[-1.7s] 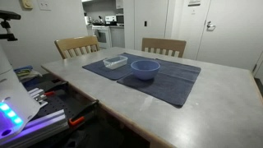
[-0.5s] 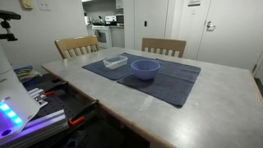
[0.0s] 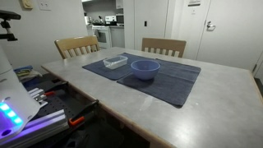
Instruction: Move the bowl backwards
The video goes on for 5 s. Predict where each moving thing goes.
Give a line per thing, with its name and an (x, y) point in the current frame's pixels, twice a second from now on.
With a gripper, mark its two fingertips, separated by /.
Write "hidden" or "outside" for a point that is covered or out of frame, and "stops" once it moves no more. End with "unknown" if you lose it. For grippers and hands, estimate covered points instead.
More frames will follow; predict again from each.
gripper: outside outside (127, 0)/(111, 2) (133, 18)/(119, 17) (137, 34)/(124, 32) (136, 46)/(125, 43) (133, 54)/(122, 50) (135, 59)/(126, 56) (135, 59)/(126, 55) (141, 62)/(131, 58) (144, 63)/(134, 60)

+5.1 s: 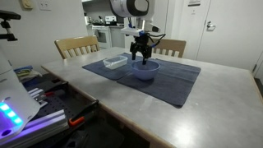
blue plastic bowl: (145, 69) (145, 69) (145, 69) (145, 69) (145, 69) (145, 69) (145, 70) (145, 70) (149, 69) (150, 66) (151, 61)
gripper: (144, 64)/(134, 60) (138, 68)/(130, 62) (139, 66)/(132, 60) (140, 64)/(133, 61) (140, 65)/(133, 61) (138, 66)/(135, 64) (138, 65)/(138, 65) (138, 65)/(137, 65) (140, 66)/(139, 66) (142, 62)/(141, 62) (140, 57)/(140, 57)

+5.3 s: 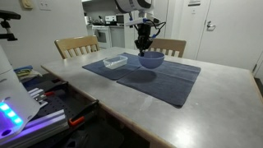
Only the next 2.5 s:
blue plastic bowl: (151, 60) (152, 58) (152, 57) (147, 56) (143, 57) (143, 60)
gripper: (142, 56)/(142, 56) (145, 54)/(144, 53) (143, 53)/(142, 53) (137, 52)/(137, 52) (134, 55)/(133, 55) (135, 56)/(134, 56)

